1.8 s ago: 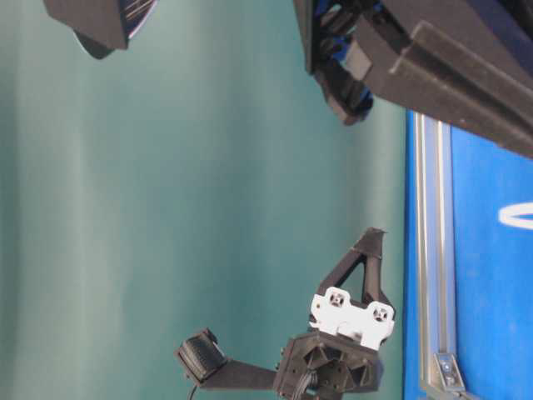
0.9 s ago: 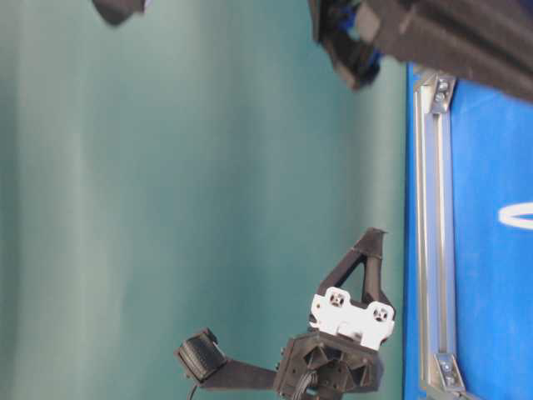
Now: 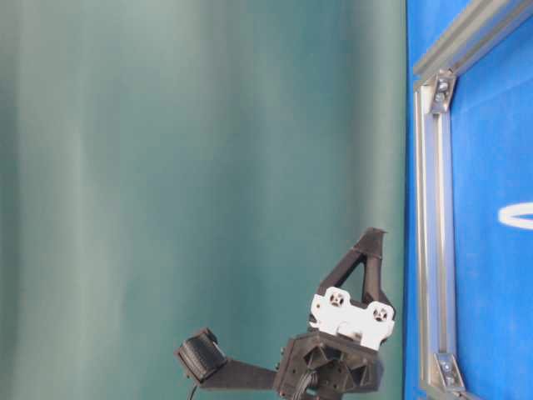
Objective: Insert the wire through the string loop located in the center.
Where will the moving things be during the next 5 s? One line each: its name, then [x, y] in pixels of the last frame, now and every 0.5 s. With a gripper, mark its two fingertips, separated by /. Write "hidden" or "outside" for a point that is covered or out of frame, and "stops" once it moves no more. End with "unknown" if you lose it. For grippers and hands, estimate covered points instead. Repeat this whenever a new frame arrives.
black USB wire: hidden [519, 115] [508, 125] [499, 132] [499, 132] [499, 132] [499, 132] [518, 133] [528, 212] [529, 252] [529, 260]
right gripper: outside [515, 40]/[505, 45] [505, 53]/[495, 58] [497, 63]/[487, 68] [497, 63]/[487, 68] [497, 63]/[487, 68] [497, 63]/[487, 68] [515, 64]/[505, 70] [531, 154]/[526, 160] [531, 193]/[527, 198] [531, 200]/[527, 205]

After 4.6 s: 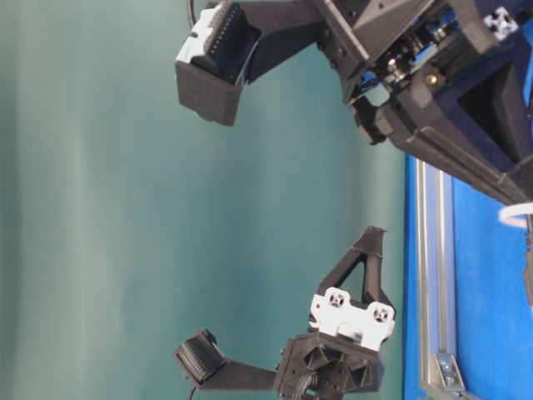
left gripper: [381, 228]/[377, 227] [383, 229]/[380, 228] [426, 227]/[421, 225] [475, 238]/[466, 234] [494, 246]/[468, 238] [518, 259]/[481, 244] [531, 267]/[504, 254] [531, 269]/[517, 257] [531, 270]/[526, 260] [531, 271]/[531, 261] [531, 271]/[531, 261]

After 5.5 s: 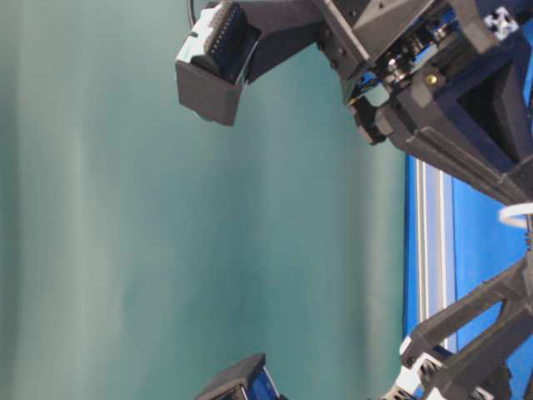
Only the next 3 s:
black USB wire: [529, 260] [530, 259] [530, 258] [528, 290] [526, 329] [528, 376] [526, 373]
left gripper: [531, 271]/[531, 261] [531, 276]/[531, 273] [531, 277]/[531, 275] outside outside outside outside
right gripper: [531, 200]/[527, 205] [531, 199]/[528, 205] [531, 198]/[523, 205] [531, 194]/[515, 206] [531, 190]/[505, 208] [531, 184]/[499, 205] [531, 182]/[501, 204]

